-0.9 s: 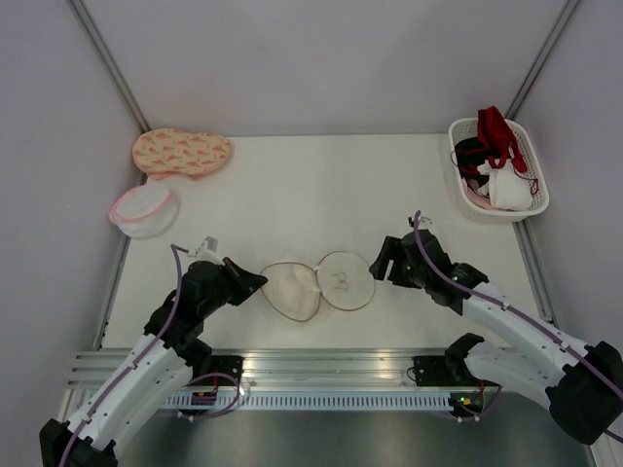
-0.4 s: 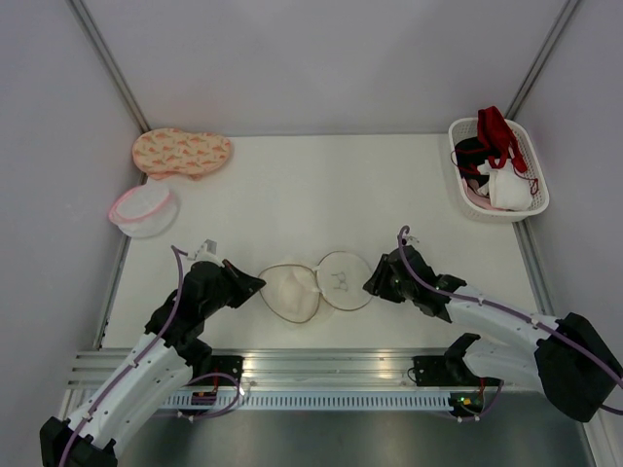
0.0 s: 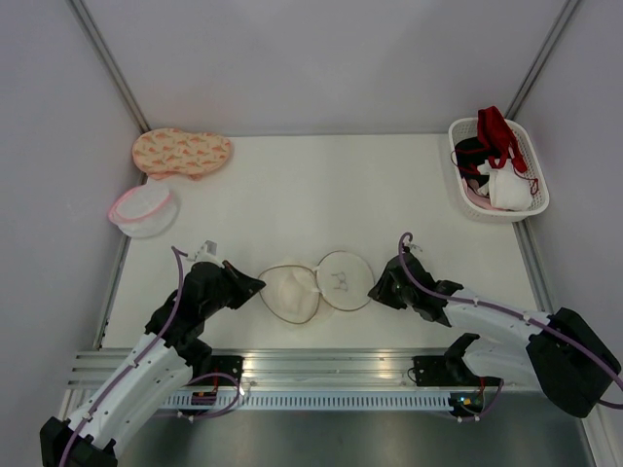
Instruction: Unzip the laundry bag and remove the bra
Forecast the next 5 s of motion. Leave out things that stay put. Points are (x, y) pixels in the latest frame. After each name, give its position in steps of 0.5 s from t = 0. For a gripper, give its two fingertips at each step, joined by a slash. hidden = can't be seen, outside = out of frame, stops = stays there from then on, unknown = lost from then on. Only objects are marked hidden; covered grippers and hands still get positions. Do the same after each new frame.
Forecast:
white mesh laundry bag with beige trim: (316, 287) (313, 291) (306, 280) (292, 292) (290, 303) (292, 301) (294, 306) (295, 311) (294, 308) (273, 279) (218, 256)
robot's left gripper: (263, 283)/(263, 283) (263, 283)/(263, 283) (264, 284)/(264, 284) (265, 282)/(265, 282) (255, 286)/(269, 271) (252, 290)/(267, 272) (257, 284)/(263, 278) (267, 284)/(270, 281) (270, 282)/(270, 282) (253, 254)/(253, 254) (170, 234)/(170, 234)
robot's right gripper: (369, 294)/(376, 296) (366, 292)/(366, 292) (344, 254)/(344, 254) (273, 295)/(273, 295) (273, 301)/(273, 301) (273, 307)/(273, 307) (268, 313)/(268, 313) (267, 316)/(267, 316) (266, 323)/(276, 307) (299, 298)/(315, 267) (314, 302)/(332, 273)

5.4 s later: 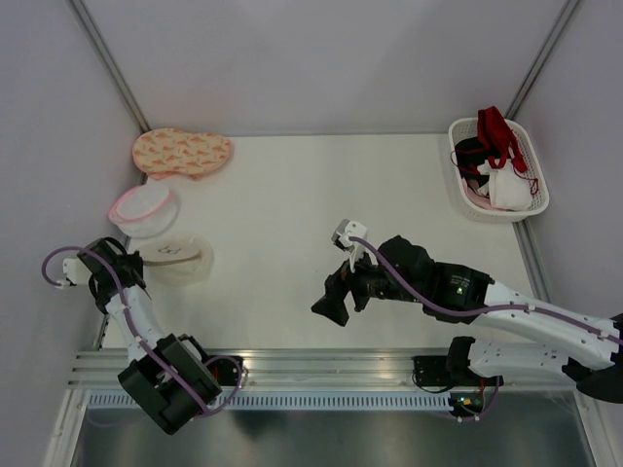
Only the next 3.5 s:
white mesh laundry bag with beige trim: (176, 260) (156, 256) (146, 251) (148, 246) (142, 248) stops
robot's left gripper: (136, 261)/(136, 261) (116, 278)/(116, 278) (104, 257)/(104, 256) (124, 243)/(118, 213) (173, 244)/(179, 218) (253, 259)/(264, 249) (283, 274)/(295, 272) (294, 269)/(306, 271)
robot's right gripper: (312, 307)/(331, 277) (305, 308)/(323, 278) (303, 309)/(321, 281) (301, 310)/(318, 281) (306, 309)/(324, 281) (327, 270)/(354, 252) (345, 244)/(376, 236) (347, 240)/(378, 233)

